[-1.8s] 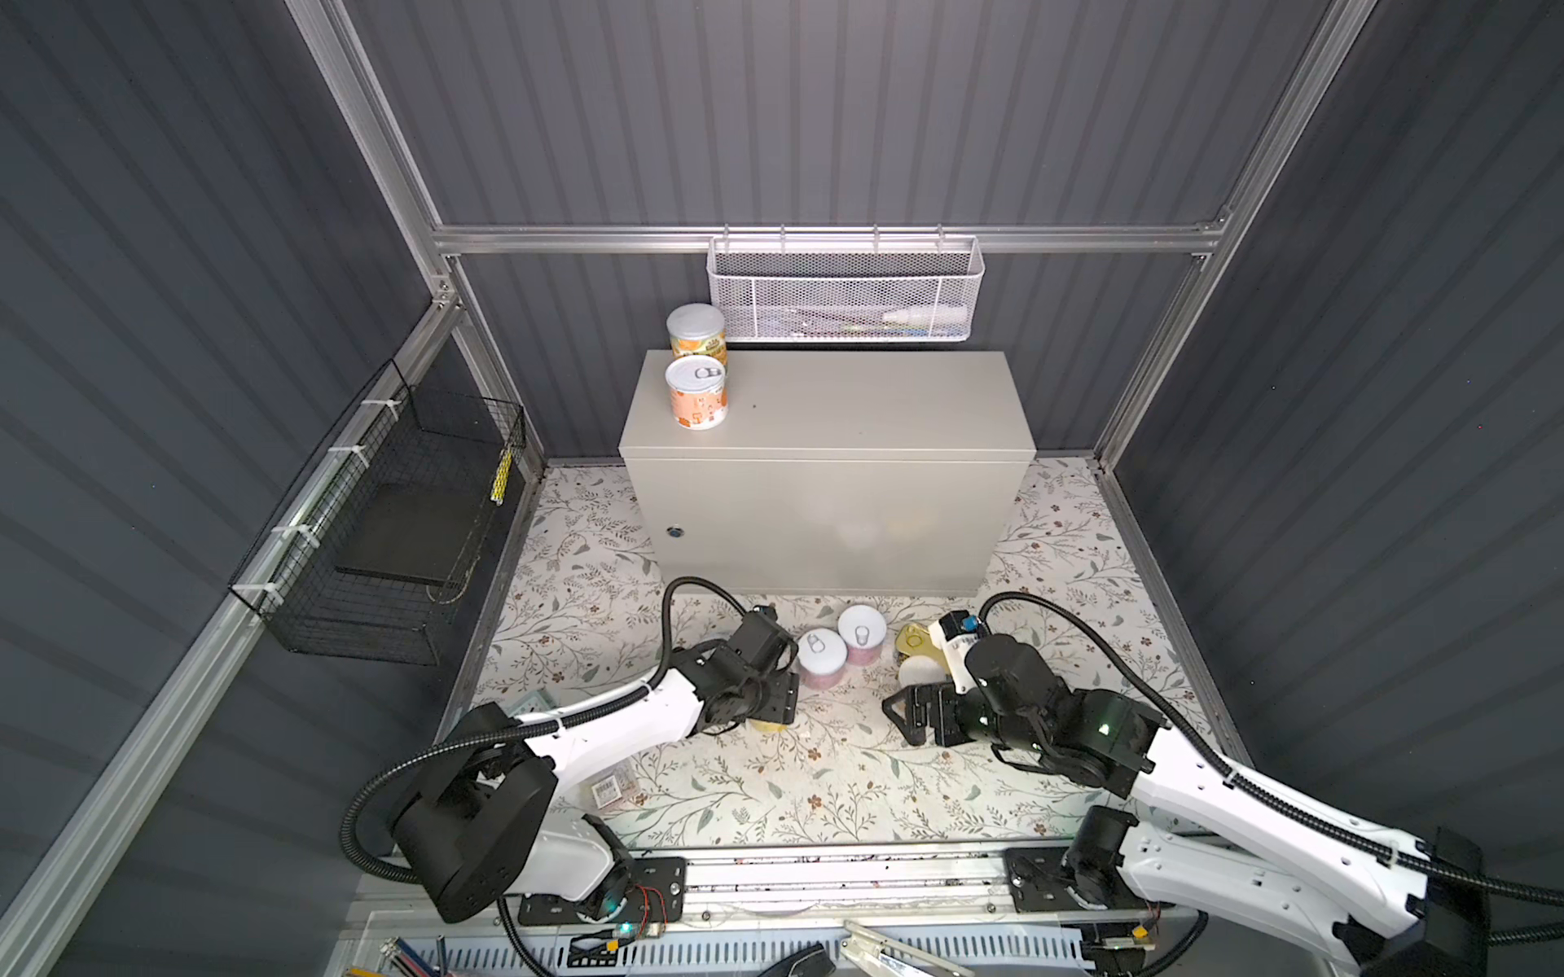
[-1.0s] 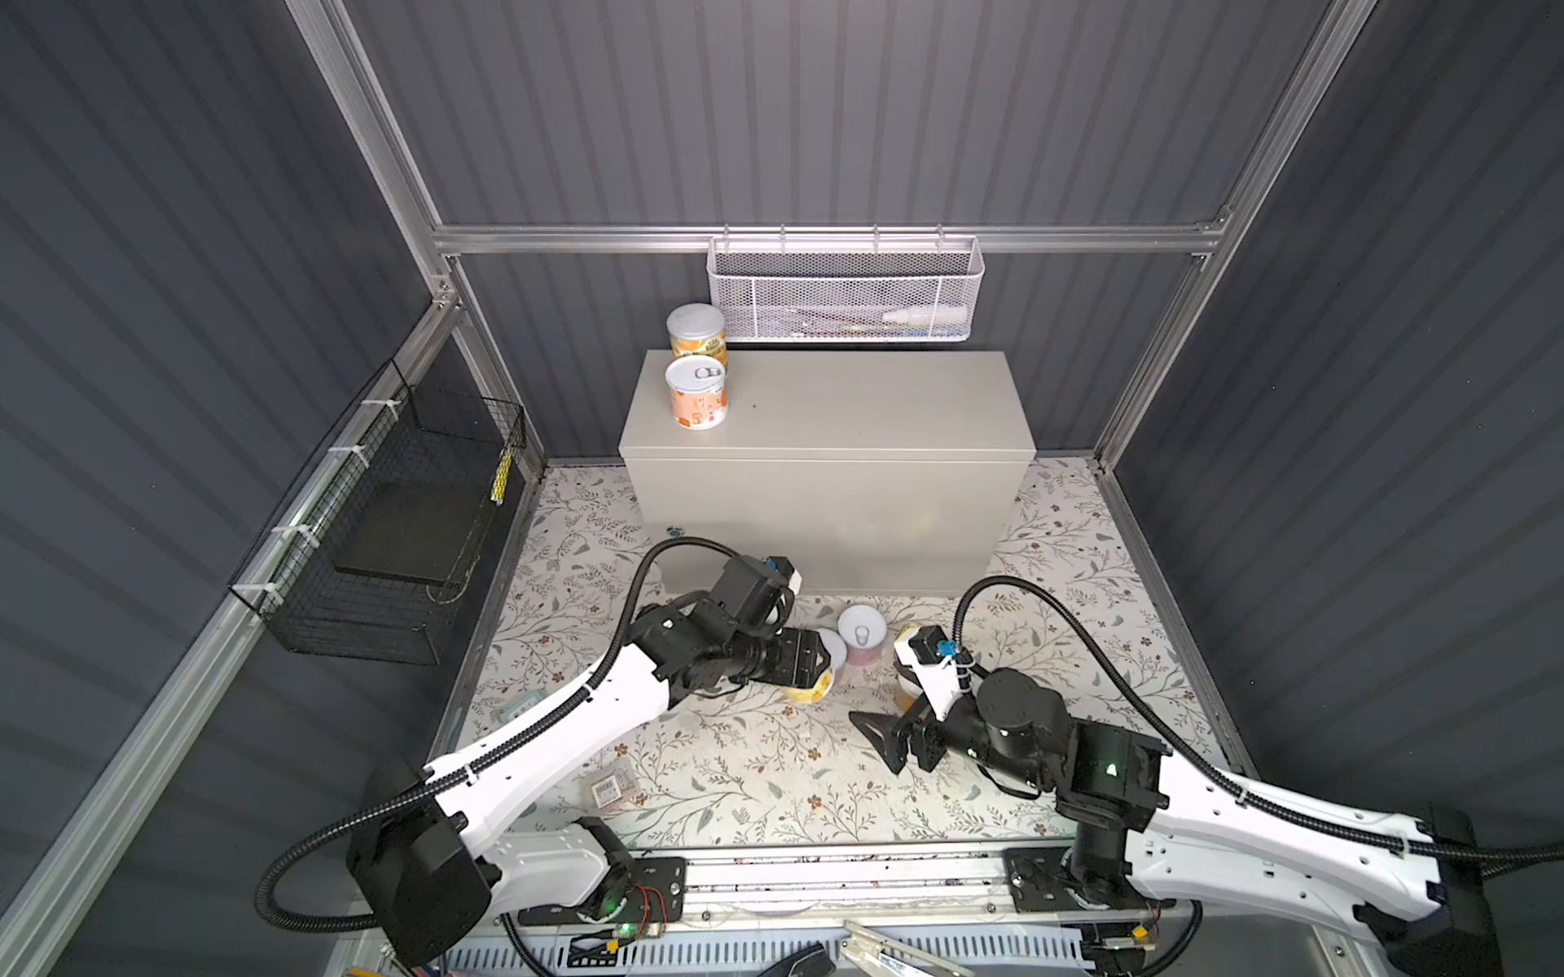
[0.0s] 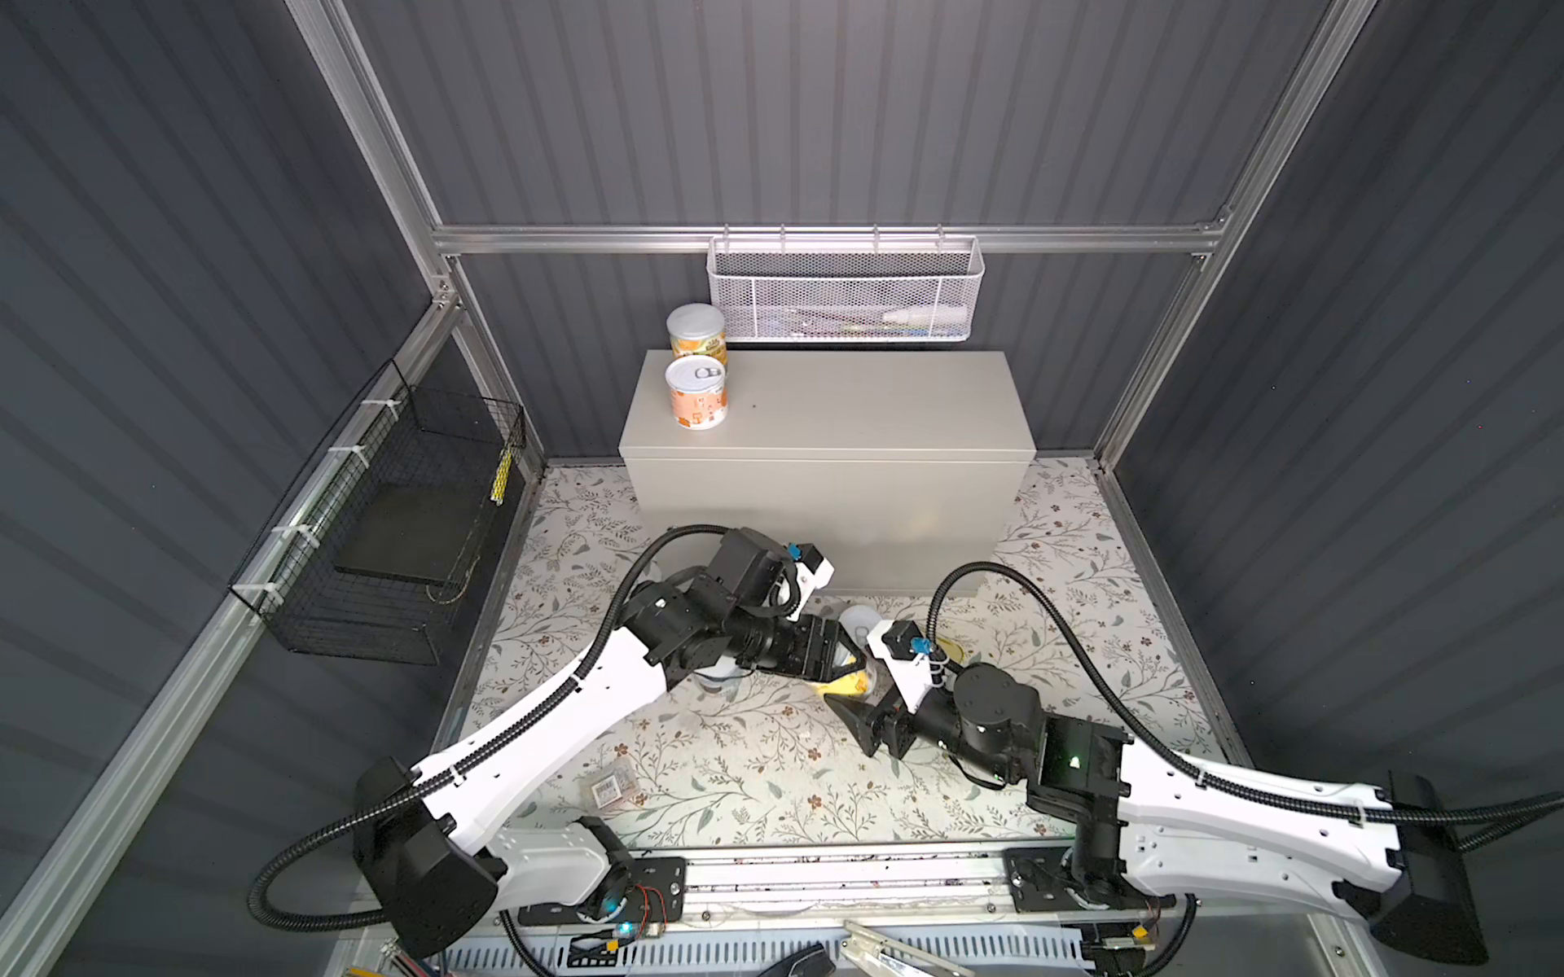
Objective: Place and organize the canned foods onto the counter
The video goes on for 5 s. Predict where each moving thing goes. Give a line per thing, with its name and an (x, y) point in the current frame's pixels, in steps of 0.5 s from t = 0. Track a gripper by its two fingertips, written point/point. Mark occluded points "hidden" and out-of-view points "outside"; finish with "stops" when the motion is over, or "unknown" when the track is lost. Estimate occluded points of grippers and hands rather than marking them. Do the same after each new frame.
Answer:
yellow can: (841, 669) (845, 664) (844, 666) (839, 665) (833, 662) (837, 659) (845, 658) (856, 656) (867, 650) (865, 622) (880, 552)
robot's left gripper: (823, 659)/(864, 664) (831, 657)/(870, 660) (828, 659)/(867, 662) (825, 657)/(865, 659) (821, 655)/(861, 655) (827, 657)/(867, 657) (817, 651)/(868, 649) (788, 631)/(840, 627) (724, 620)/(785, 616) (695, 656)/(758, 650) (689, 668)/(752, 661)
robot's right gripper: (826, 697)/(866, 649) (823, 686)/(864, 641) (819, 686)/(855, 645) (817, 685)/(852, 646) (808, 682)/(848, 641) (806, 677)/(844, 638) (813, 673)/(852, 637) (826, 672)/(866, 638) (842, 667)/(884, 635) (835, 637)/(877, 603) (842, 572)/(883, 540)

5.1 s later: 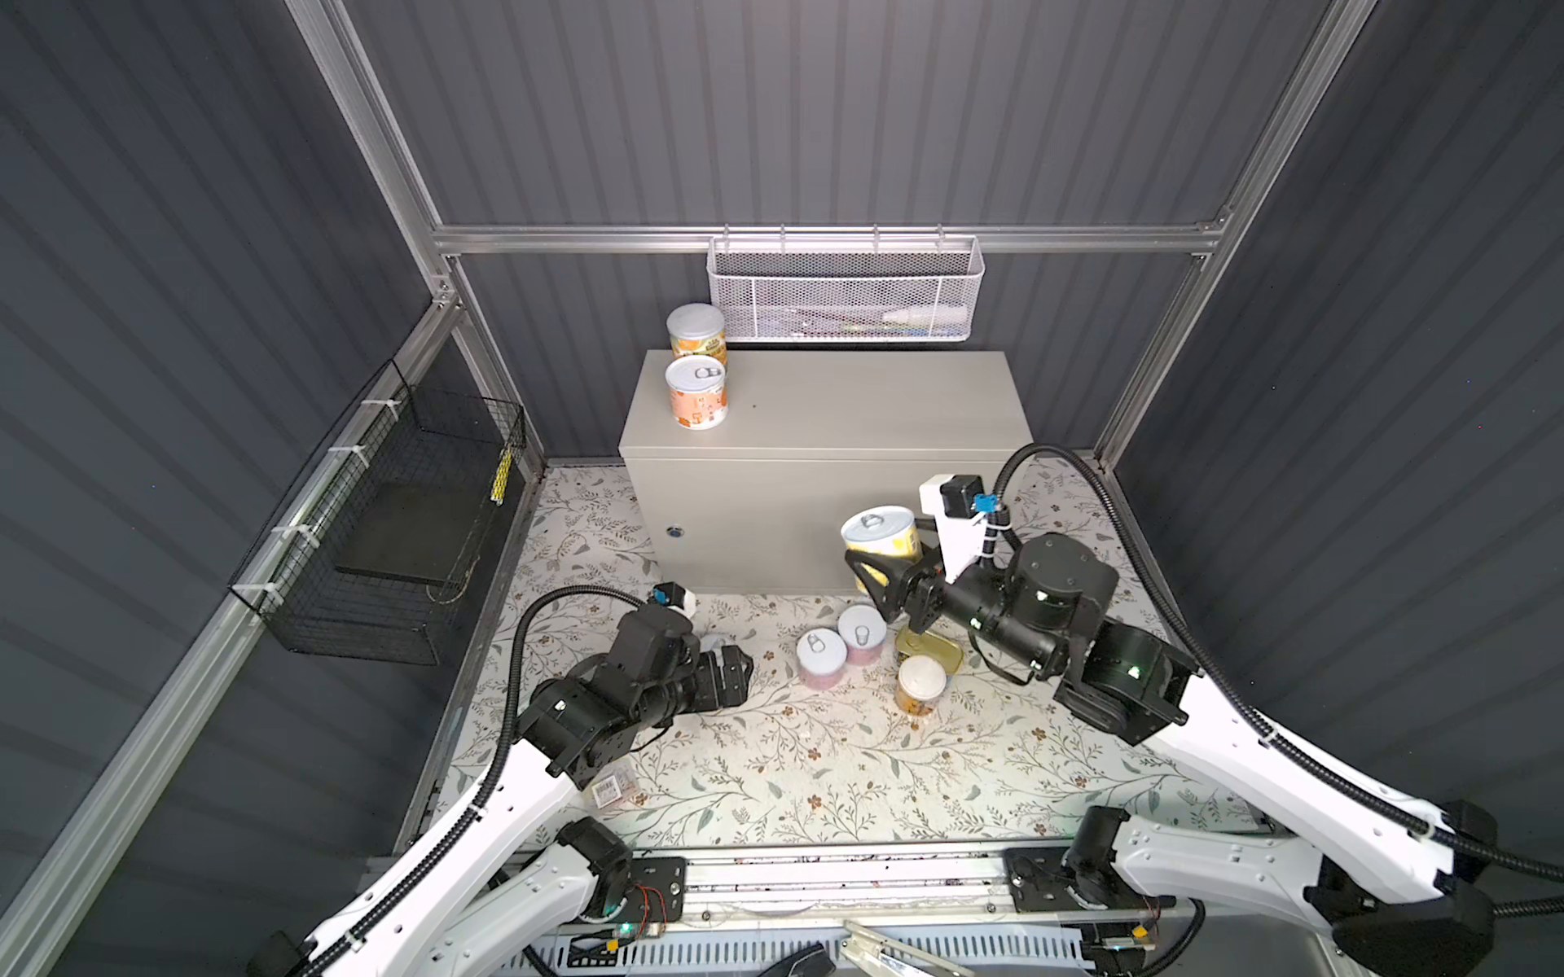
yellow can: (882, 542) (866, 433) (812, 373) (794, 371) (779, 373) stops
robot's left gripper: (688, 672)/(751, 664) (677, 675)/(740, 667) (665, 679)/(730, 671) (656, 687)/(723, 680) (660, 688)/(727, 682) (663, 686)/(730, 681) (672, 680)/(738, 679) (674, 671)/(740, 664) (666, 675)/(732, 664) (676, 678)/(740, 670) (686, 662)/(749, 657)
robot's right gripper: (848, 555)/(889, 524) (834, 437)/(877, 411) (780, 370)/(822, 350) (748, 369)/(788, 351) (738, 358)/(789, 337) (823, 372)/(882, 351) (936, 563)/(984, 549) (960, 624)/(1012, 610) (955, 650)/(1005, 636) (951, 677)/(1004, 666) (954, 685)/(1008, 678)

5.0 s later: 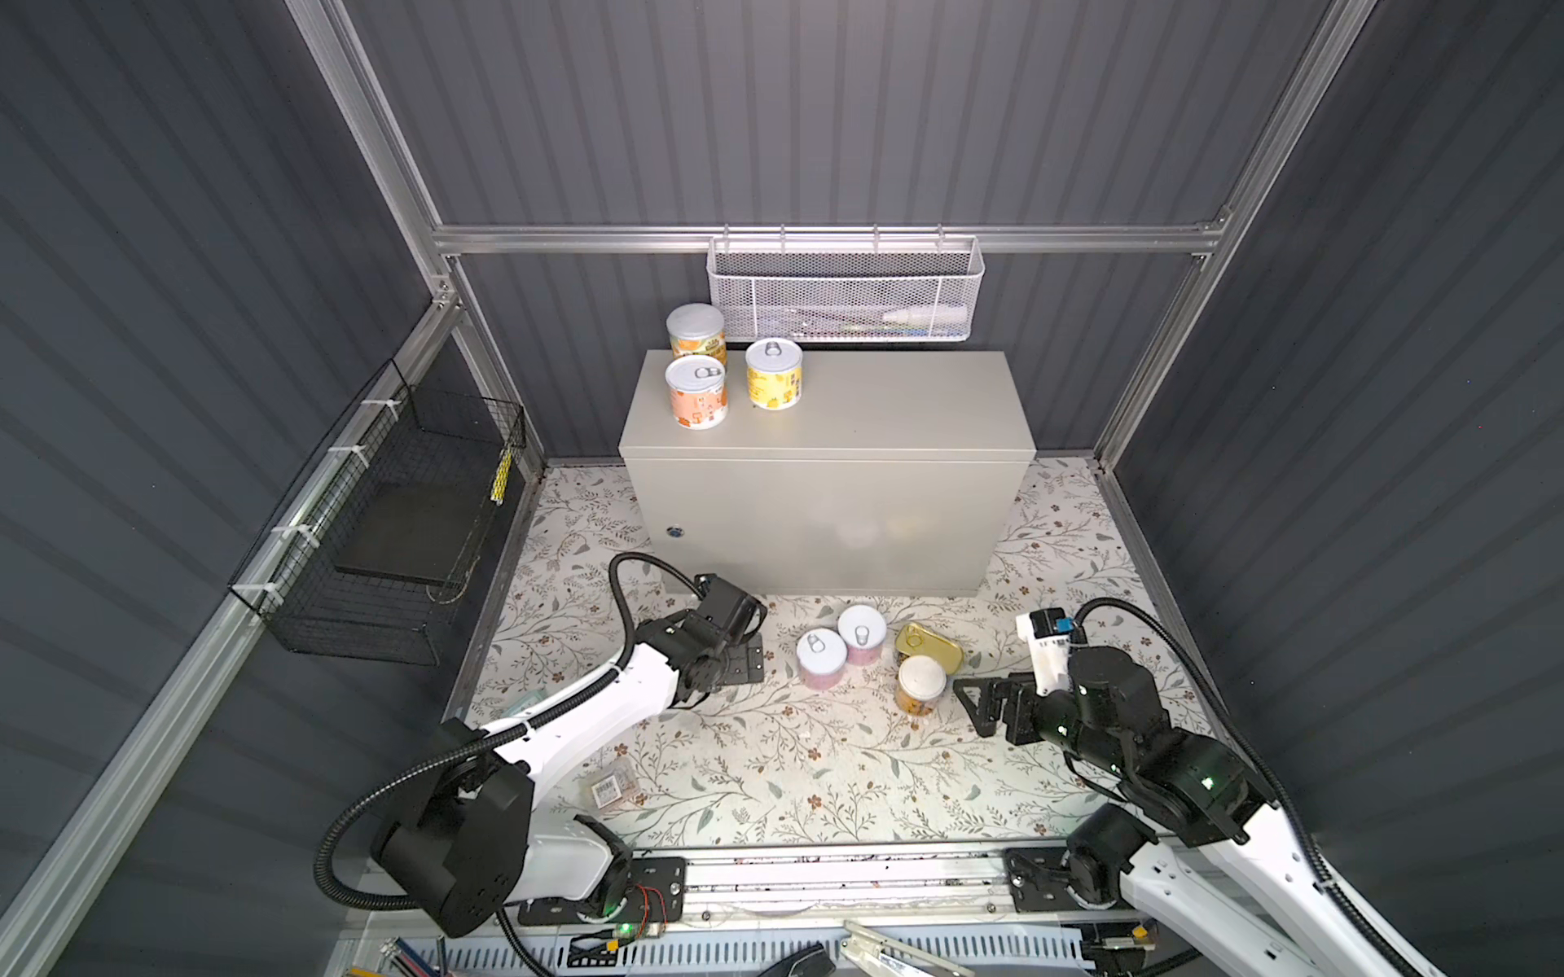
light blue can: hidden hidden hidden hidden hidden hidden hidden (753, 637) (772, 625) (783, 630) (788, 642)
robot's left gripper: (686, 661)/(749, 657) (693, 663)/(741, 661) (703, 647)/(749, 646) (713, 635)/(762, 635) (722, 632)/(765, 635) (714, 642)/(758, 645) (711, 642)/(756, 646) (725, 632)/(770, 636) (748, 607)/(793, 613) (754, 608)/(798, 614) (762, 627)/(804, 634)
robot's right gripper: (954, 685)/(1009, 679) (956, 690)/(1012, 687) (958, 696)/(1010, 694) (959, 698)/(1012, 699) (963, 702)/(1016, 704) (973, 691)/(1029, 697) (945, 702)/(1001, 699) (921, 703)/(977, 678) (885, 691)/(935, 649) (834, 676)/(881, 626) (790, 673)/(836, 614)

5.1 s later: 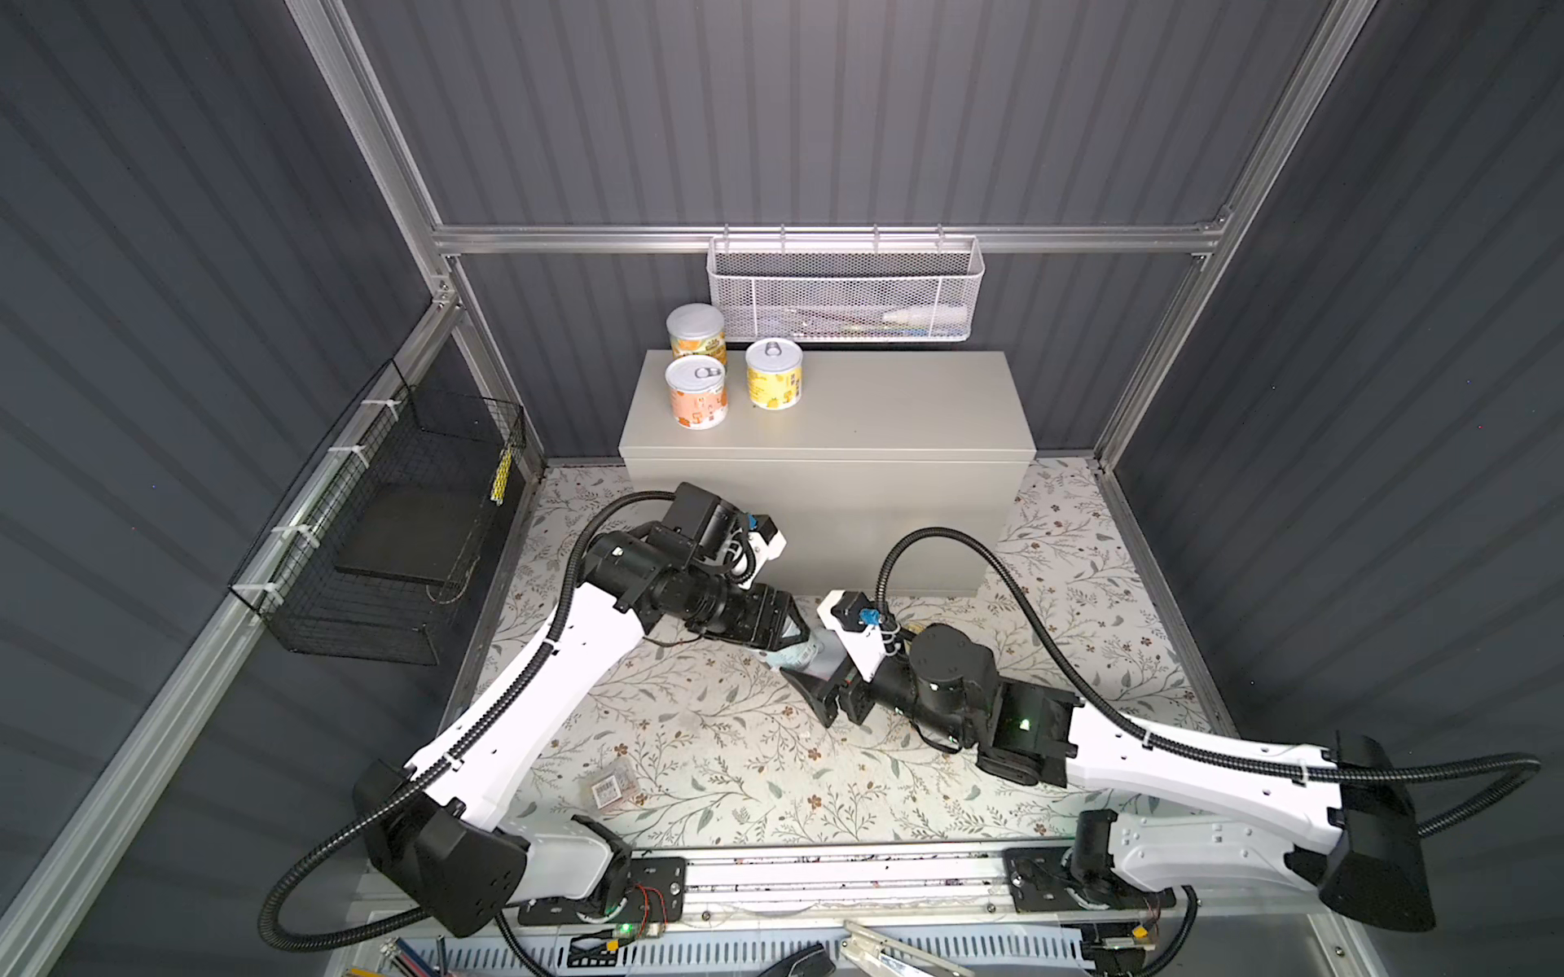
light blue can: (789, 645) (794, 647) (792, 646) (792, 645) (794, 645) (808, 646) (823, 646) (838, 644) (854, 641) (847, 589) (826, 458)
robot's left gripper: (764, 629)/(806, 636) (772, 635)/(812, 641) (777, 635)/(815, 642) (778, 633)/(816, 639) (776, 630)/(819, 637) (772, 625)/(824, 633) (773, 624)/(826, 632) (763, 611)/(819, 616) (717, 612)/(780, 613) (661, 648)/(729, 641) (646, 658)/(715, 648)
robot's right gripper: (782, 671)/(829, 611) (764, 666)/(810, 604) (756, 663)/(801, 601) (754, 658)/(792, 603) (760, 658)/(795, 607) (768, 656)/(804, 607) (802, 655)/(842, 612) (825, 655)/(868, 618) (835, 654)/(878, 618) (814, 603)/(860, 564) (792, 466)/(843, 433)

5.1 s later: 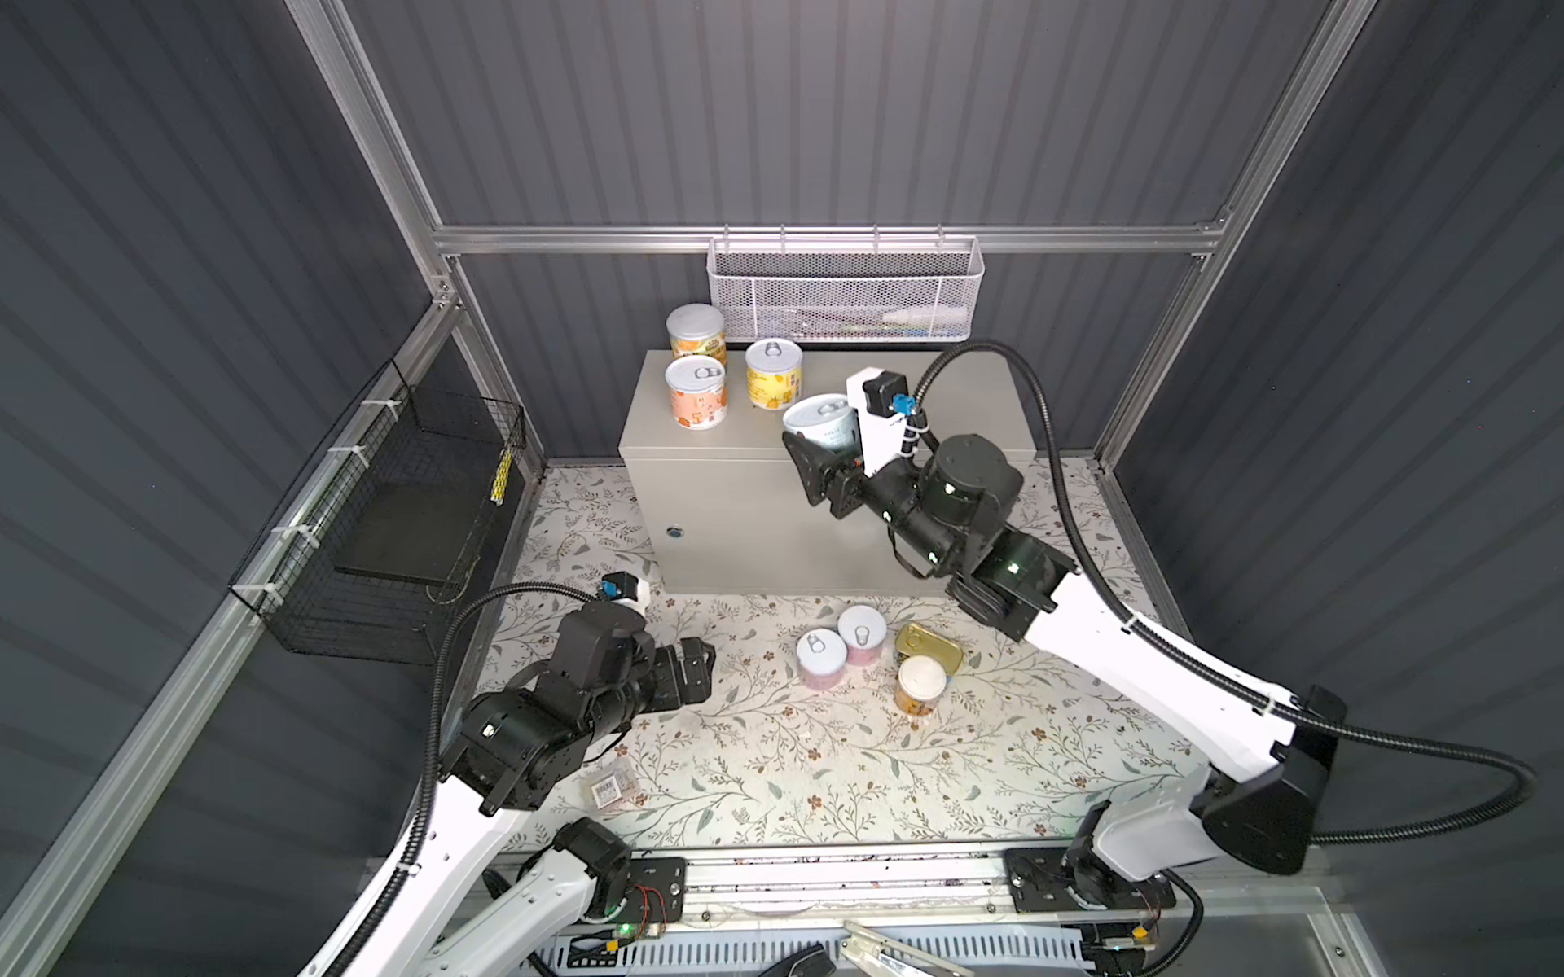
light blue can: (821, 430) (791, 415) (773, 401) stops
robot's left gripper: (645, 662)/(713, 653) (649, 673)/(717, 664) (648, 665)/(716, 656) (647, 669)/(715, 659) (650, 672)/(718, 665) (663, 680)/(728, 676) (672, 693)/(734, 687) (690, 690)/(751, 682) (724, 677)/(780, 665) (773, 671)/(831, 667) (793, 664)/(851, 664)
robot's right gripper: (784, 436)/(836, 406) (749, 395)/(798, 369) (738, 393)/(785, 370) (746, 382)/(806, 359) (829, 368)/(896, 344) (925, 527)/(988, 511) (936, 590)/(997, 583) (943, 626)/(999, 622) (948, 649)/(1003, 646) (950, 663)/(1004, 661) (960, 675)/(1013, 675)

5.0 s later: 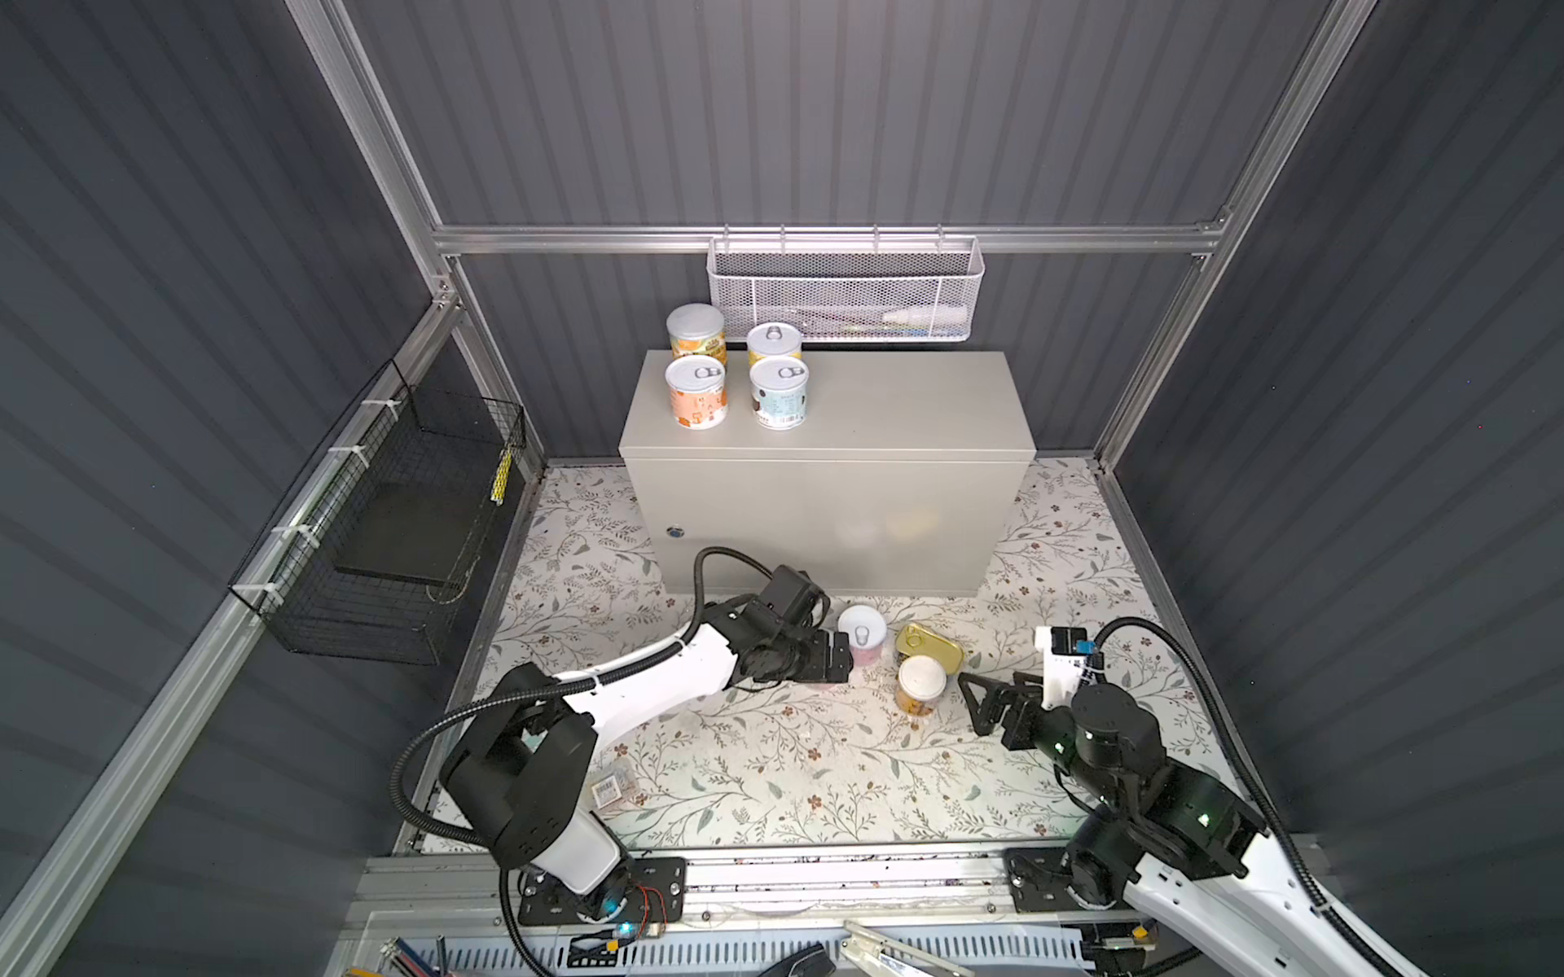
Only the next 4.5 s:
robot's left gripper: (794, 665)/(852, 665) (804, 666)/(863, 671) (805, 651)/(862, 660) (799, 648)/(851, 659) (799, 650)/(844, 662) (782, 656)/(826, 669) (765, 651)/(811, 661) (759, 654)/(805, 663) (766, 662)/(811, 671) (787, 660)/(832, 669)
robot's right gripper: (960, 676)/(1014, 677) (964, 681)/(1018, 684) (965, 686)/(1020, 690) (966, 690)/(1022, 695) (965, 690)/(1022, 695) (943, 684)/(1000, 689) (921, 681)/(974, 684) (891, 699)/(945, 690) (865, 718)/(916, 683) (840, 718)/(886, 667)

